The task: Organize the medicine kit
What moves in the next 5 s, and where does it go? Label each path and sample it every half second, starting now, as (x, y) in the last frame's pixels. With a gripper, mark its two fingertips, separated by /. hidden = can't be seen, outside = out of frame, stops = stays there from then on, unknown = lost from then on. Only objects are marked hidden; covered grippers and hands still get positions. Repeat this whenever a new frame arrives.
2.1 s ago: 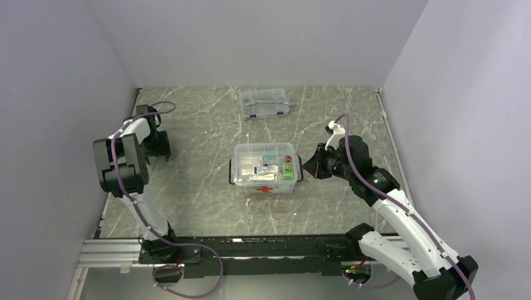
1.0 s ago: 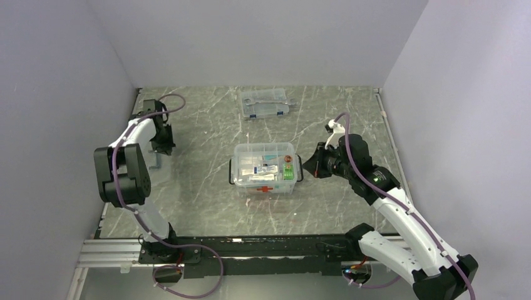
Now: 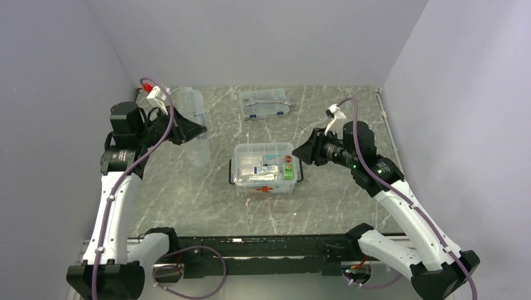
clear plastic lid with black handle: (193, 128) (217, 131) (221, 134) (222, 135) (223, 135) (222, 134) (235, 138) (255, 143) (267, 146) (272, 155) (270, 159)
robot's left gripper: (205, 128)/(205, 128) (220, 139)/(220, 139) (223, 141)/(223, 141) (224, 141)/(224, 141) (224, 141)/(224, 141) (224, 143)/(224, 143) (221, 145)/(224, 153) (201, 148)/(217, 159) (198, 166)/(216, 172) (190, 171)/(211, 175) (187, 168)/(208, 173)
robot's right gripper: (293, 151)/(299, 151) (278, 136)/(285, 132) (249, 136)/(258, 129) (230, 134)/(241, 127) (227, 136)/(236, 131) (228, 133)/(229, 133) (243, 141)/(244, 141) (268, 142)/(268, 141) (276, 146)/(276, 145) (281, 158)/(281, 158) (276, 159)/(276, 158)

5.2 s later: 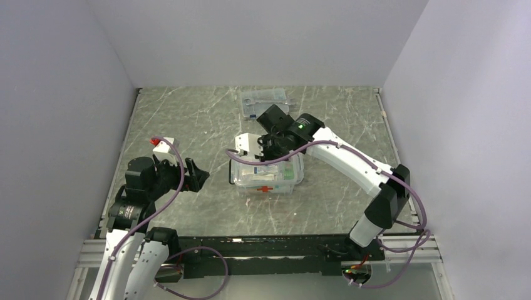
robot's left gripper: (187, 169)/(208, 173) (186, 169)/(208, 173) (186, 169)/(208, 173) (186, 169)/(208, 173) (187, 169)/(208, 173) (187, 169)/(208, 173) (188, 168)/(209, 173) (191, 170)/(212, 174) (190, 168)/(211, 172) (195, 165)/(215, 168) (203, 163)/(220, 164)
robot's right gripper: (273, 157)/(273, 156) (267, 150)/(267, 149) (269, 154)/(269, 153) (268, 158)/(268, 158) (266, 159)/(266, 158) (263, 162)/(263, 161) (261, 163)/(261, 163) (260, 165)/(260, 162) (262, 170)/(261, 161) (268, 144)/(272, 134) (265, 141)/(265, 141)

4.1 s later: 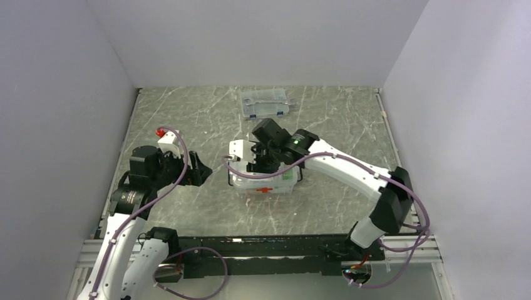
robot's left gripper: (190, 167)/(211, 170) (197, 164)/(217, 167) (203, 162)/(221, 163) (205, 165)/(222, 165) (205, 169)/(222, 165) (205, 174)/(221, 167) (207, 174)/(222, 166) (208, 176)/(223, 167) (210, 176)/(224, 168) (220, 174)/(221, 173) (228, 176)/(228, 176)
robot's right gripper: (262, 169)/(263, 157) (272, 132)/(273, 131) (265, 146)/(265, 146) (255, 159)/(261, 146) (254, 170)/(254, 146) (250, 169)/(249, 145) (244, 172)/(242, 150) (245, 173)/(243, 153) stops

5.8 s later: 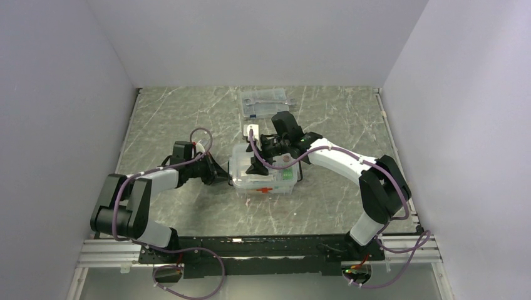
robot's left gripper: (232, 177)/(232, 177) (230, 170)/(230, 170) (228, 168)/(228, 168) (228, 168)/(228, 168) (228, 167)/(228, 167) (229, 166)/(229, 166) (228, 162)/(230, 162) (226, 158)/(230, 157) (228, 154)/(235, 153) (242, 143)/(257, 151) (266, 141)/(275, 160)
robot's right gripper: (247, 173)/(247, 153) (246, 173)/(246, 153) (246, 173)/(246, 153) (245, 174)/(245, 154) (245, 174)/(245, 154) (245, 174)/(245, 154) (245, 174)/(245, 154) (248, 174)/(249, 153) (262, 164)/(270, 141) (284, 148)/(302, 131) (309, 151)/(332, 148)

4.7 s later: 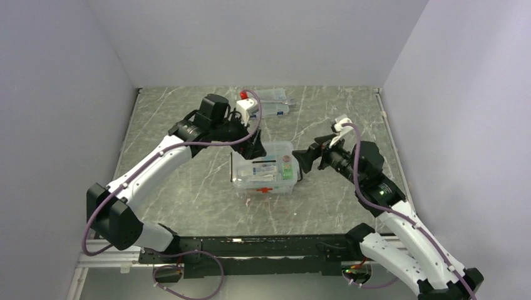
robot's left gripper: (252, 139)/(266, 153) (276, 141)/(283, 163) (285, 143)/(290, 164) (288, 153)/(291, 169) (287, 156)/(289, 170) (287, 157)/(290, 171) (288, 159)/(291, 172) stops
robot's right gripper: (294, 151)/(315, 139) (313, 156)/(336, 155) (314, 160)/(336, 162) (313, 165)/(334, 174) (318, 171)/(320, 172) (310, 170)/(310, 170) (302, 168)/(302, 168) (301, 168)/(301, 168) (301, 164)/(301, 164) stops

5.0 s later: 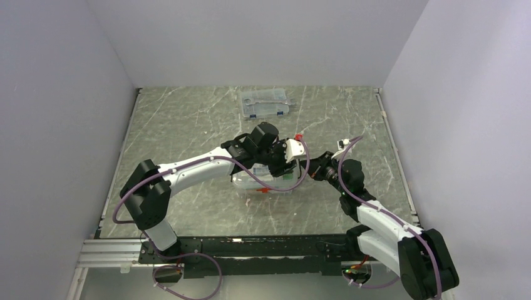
robot's left gripper: (290, 160)/(292, 172) (291, 161)/(293, 171) (292, 161)/(294, 171) (294, 161)/(296, 170) (294, 161)/(296, 169) (290, 161)/(291, 168) (279, 153)/(280, 157) (271, 147)/(271, 147) (267, 157)/(267, 157) (261, 168)/(261, 168) (259, 169)/(259, 169)
robot's right gripper: (301, 161)/(301, 161) (301, 160)/(301, 160) (300, 160)/(301, 160) (296, 159)/(296, 159) (295, 158)/(295, 158) (302, 153)/(302, 153) (305, 151)/(306, 151) (304, 151)/(305, 151) stops

